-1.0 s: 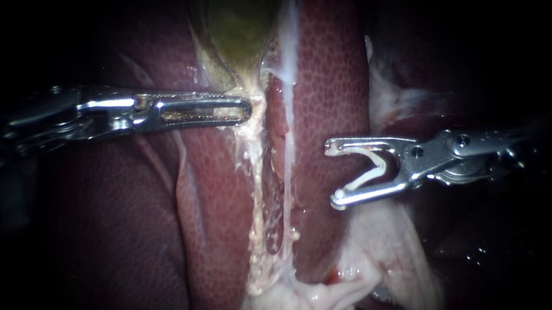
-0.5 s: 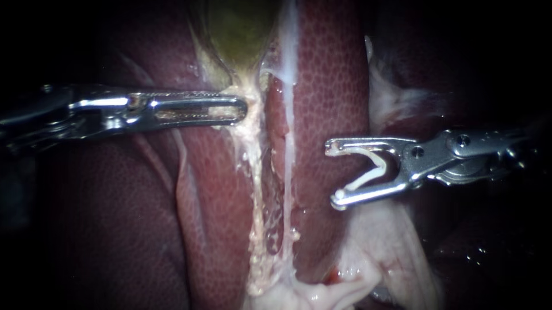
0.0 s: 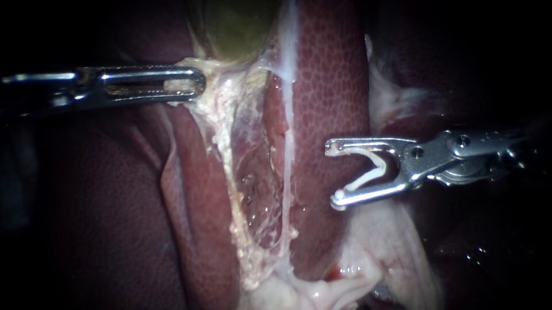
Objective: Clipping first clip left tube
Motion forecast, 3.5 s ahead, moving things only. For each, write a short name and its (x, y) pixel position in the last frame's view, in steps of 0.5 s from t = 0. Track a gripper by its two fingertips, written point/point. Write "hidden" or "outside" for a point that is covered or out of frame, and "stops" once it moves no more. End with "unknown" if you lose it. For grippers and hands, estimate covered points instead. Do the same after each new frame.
white surgical clip: (361, 170) (359, 170) (299, 182) (259, 194) (248, 205) (235, 216) (226, 223) (223, 223)
yellowish cystic duct: (229, 172) (226, 172) (226, 172) (225, 172) (221, 172) (219, 172) stops
right gripper: (327, 147)/(333, 202) (324, 147)/(330, 202) (268, 161)/(270, 212) (232, 173)/(231, 222) (224, 182)/(221, 235) (206, 198)/(210, 249) (197, 206)/(202, 253) (193, 207)/(198, 252)

